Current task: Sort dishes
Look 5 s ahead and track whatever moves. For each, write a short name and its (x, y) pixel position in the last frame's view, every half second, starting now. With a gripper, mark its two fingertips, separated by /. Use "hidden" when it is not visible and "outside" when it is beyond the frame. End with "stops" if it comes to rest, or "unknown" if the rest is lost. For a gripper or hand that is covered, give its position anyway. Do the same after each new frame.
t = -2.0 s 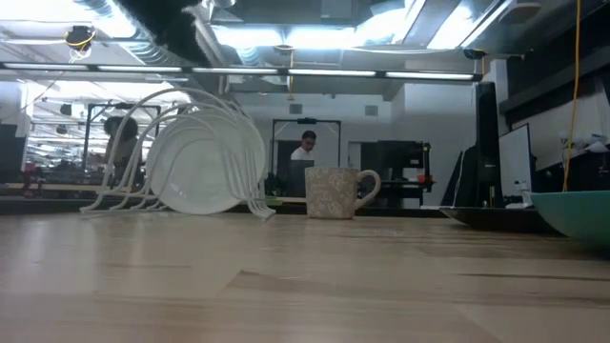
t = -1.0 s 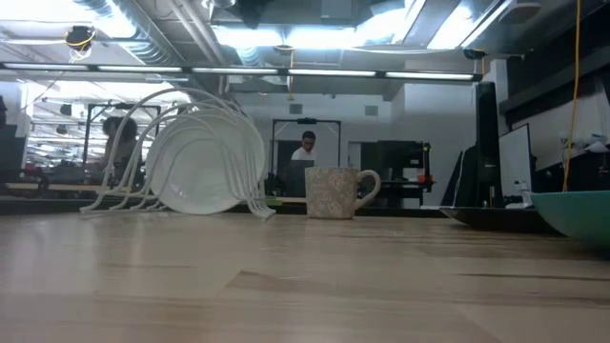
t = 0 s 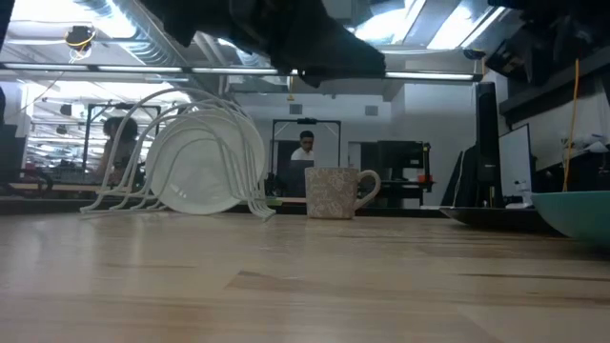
red plate with flowers: (511, 218) (511, 218) (511, 218) (497, 219) (481, 219) (473, 219) stops
robot's left gripper: (382, 69)/(380, 62) (381, 81)/(382, 71) (380, 83)/(382, 71) (379, 84)/(381, 73) (369, 101)/(372, 89) (339, 140)/(346, 126) (318, 160)/(328, 149) (341, 149)/(354, 137) (350, 176)/(363, 164) stops
robot's right gripper: (569, 55)/(547, 72) (536, 135)/(528, 136) (504, 153)/(502, 151) (489, 203)/(486, 200) (438, 206)/(435, 208) (413, 184)/(408, 186) (462, 169)/(458, 167) (526, 172)/(520, 173) (508, 160)/(503, 167) (499, 171)/(499, 177) (493, 189)/(494, 195)

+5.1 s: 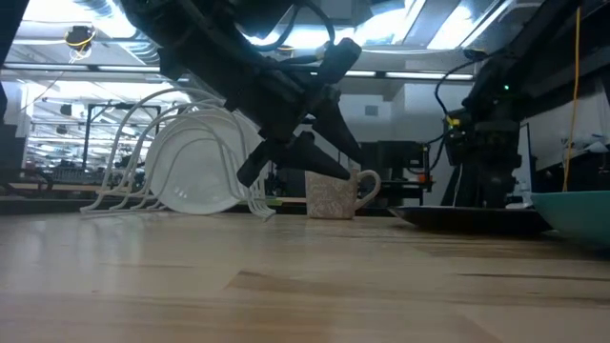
red plate with flowers: (472, 219) (472, 219) (472, 219) (467, 220) (461, 220) (454, 213) (451, 203) (453, 192) (455, 180) (420, 114) (353, 35)
large green plate: (589, 218) (589, 218) (589, 218) (590, 218) (594, 218) (598, 217) (601, 215) (604, 214) stops
robot's left gripper: (350, 176)/(364, 163) (350, 178)/(363, 166) (365, 211)/(379, 198) (366, 208)/(380, 195) (362, 212)/(375, 200) (359, 216)/(372, 205) (366, 207)/(371, 203) (374, 195)/(377, 192) (381, 155)/(382, 155) (367, 78)/(367, 77) outside
robot's right gripper: (493, 196)/(494, 203) (505, 218)/(506, 226) (503, 218)/(505, 228) (490, 220)/(491, 229) (471, 216)/(472, 226) (457, 203)/(456, 215) (439, 184)/(435, 198) (398, 150)/(393, 163) (359, 27)/(350, 41) outside outside

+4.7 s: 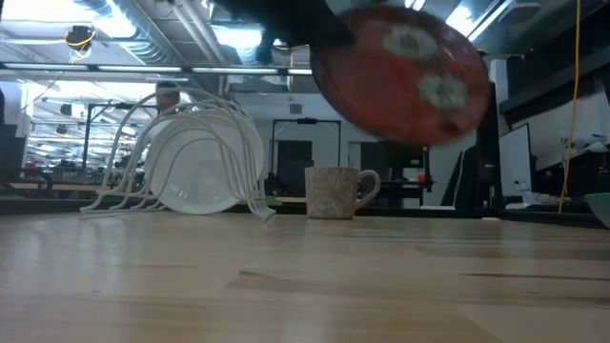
red plate with flowers: (400, 75) (322, 8) (270, 40) (239, 74) (214, 102) (197, 133) (190, 152) (191, 152) (192, 152) (185, 159) (184, 160)
robot's left gripper: (352, 38)/(352, 37) outside outside (230, 34)/(230, 34) (212, 62)/(212, 62) (204, 91)/(204, 91) (200, 113)/(200, 113) (202, 112)/(201, 113) (200, 110)/(201, 113) (201, 90)/(204, 92) (213, 69)/(218, 69)
robot's right gripper: outside outside outside outside outside outside outside outside/(390, 0) stops

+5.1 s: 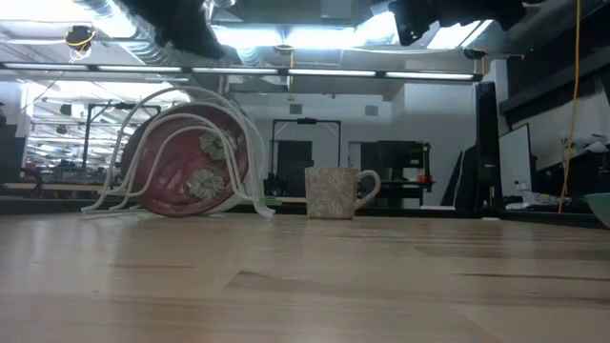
large green plate: (607, 212) (607, 212) (607, 212) (607, 212) (601, 215) (582, 220) (553, 223) (549, 224) (545, 221) (527, 217) (507, 211)
blue patterned plate: hidden hidden hidden hidden hidden hidden hidden hidden hidden (510, 195) (492, 190)
robot's left gripper: (220, 60)/(225, 58) (257, 18)/(257, 2) (305, 29)/(304, 10) (322, 46)/(321, 26) (324, 41)/(323, 21) (324, 41)/(323, 21) (323, 42)/(322, 23) (323, 43)/(322, 24) (320, 49)/(319, 30) stops
robot's right gripper: outside (462, 4)/(445, 22) outside/(602, 4) outside outside/(595, 197) (563, 211)/(534, 207) (484, 204)/(467, 206) (485, 204)/(468, 209) (501, 219)/(486, 226) (454, 188)/(450, 191) (410, 164)/(407, 166)

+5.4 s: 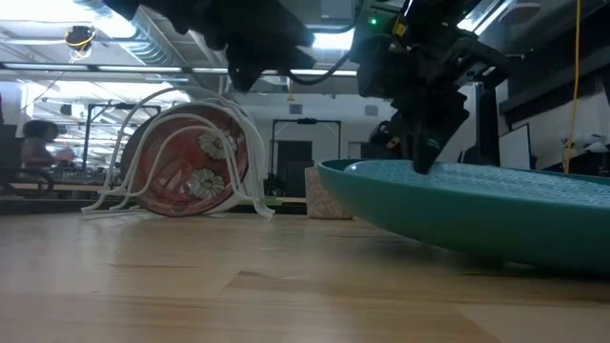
large green plate: (506, 214) (504, 214) (503, 223) (495, 222) stops
blue patterned plate: (490, 193) (488, 193) (487, 191) (450, 173) (423, 156) (427, 158) stops
robot's left gripper: (313, 64)/(313, 45) (345, 141)/(350, 130) (323, 183)/(329, 178) (329, 161)/(336, 151) (315, 113)/(320, 101) (315, 107)/(319, 95) (316, 107)/(321, 96) (316, 89)/(322, 75) (310, 75)/(318, 54) (313, 108)/(322, 88) (320, 101)/(328, 81)
robot's right gripper: (420, 171)/(418, 172) (415, 169)/(413, 171) (419, 165)/(417, 167) (386, 129)/(384, 130) (374, 102)/(373, 103) (379, 98)/(379, 99) stops

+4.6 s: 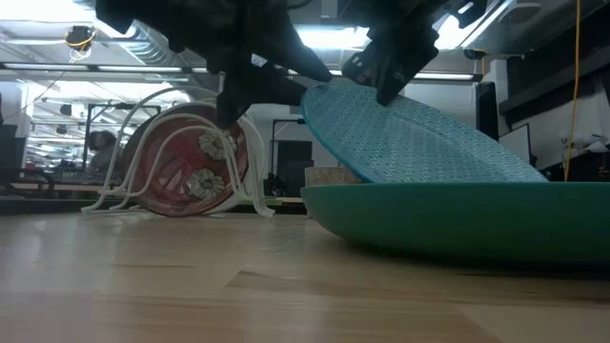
large green plate: (494, 222) (494, 222) (494, 222) (494, 222) (491, 222) (480, 222) stops
blue patterned plate: (432, 158) (432, 158) (432, 158) (415, 157) (409, 157) (415, 157) (418, 150) (403, 117) (347, 27) (268, 13) (221, 46)
robot's left gripper: (318, 103)/(327, 82) (320, 101)/(328, 80) (318, 110)/(330, 83) (330, 132)/(348, 97) (334, 135)/(346, 116) (343, 122)/(344, 120) (345, 117)/(345, 117) (342, 85)/(342, 85) (308, 3)/(308, 3) outside (196, 25)/(196, 25)
robot's right gripper: (381, 98)/(380, 99) (381, 98)/(380, 99) (381, 98)/(380, 99) (371, 94)/(370, 94) (368, 93)/(367, 94) (369, 90)/(367, 93) (374, 81)/(364, 92) outside outside outside outside

